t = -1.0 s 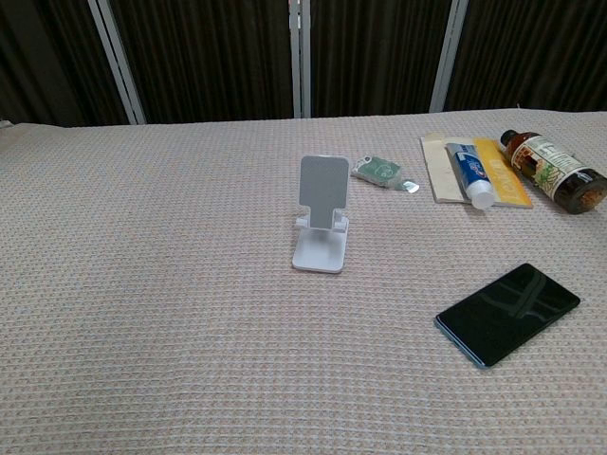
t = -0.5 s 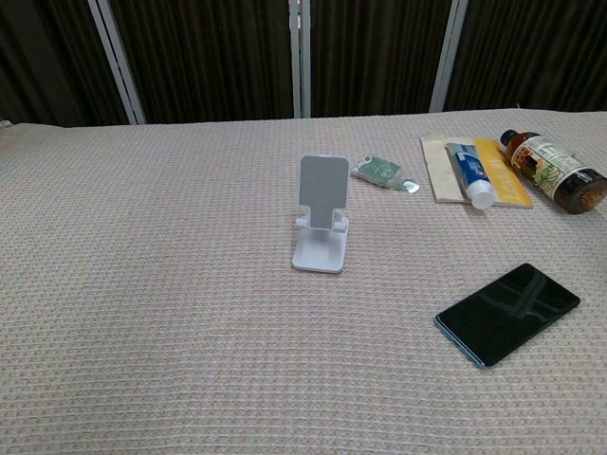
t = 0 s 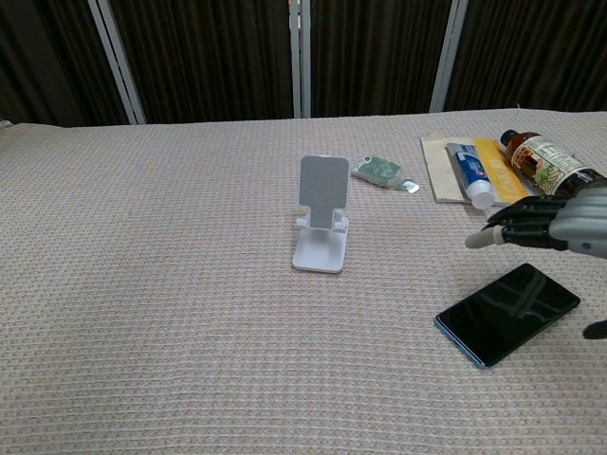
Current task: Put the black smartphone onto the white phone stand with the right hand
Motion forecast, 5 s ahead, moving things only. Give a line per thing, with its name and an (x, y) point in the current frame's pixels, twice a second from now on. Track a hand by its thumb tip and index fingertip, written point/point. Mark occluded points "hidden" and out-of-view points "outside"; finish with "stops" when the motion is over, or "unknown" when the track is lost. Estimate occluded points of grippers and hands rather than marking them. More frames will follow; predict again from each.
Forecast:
black smartphone: (507, 314) (507, 314) (506, 313) (498, 266) (416, 149) (342, 120) (325, 154) (331, 161) (317, 161) (322, 161) (324, 161)
right robot hand: (584, 333)/(467, 243) (531, 350)/(418, 282) (525, 346)/(446, 291) (514, 302)/(436, 260) (434, 188)/(356, 173) (363, 165)/(288, 167) (349, 194)/(281, 205) (357, 202)/(289, 212) (362, 205)/(271, 210) (412, 145)/(323, 128) (537, 120)/(496, 82)

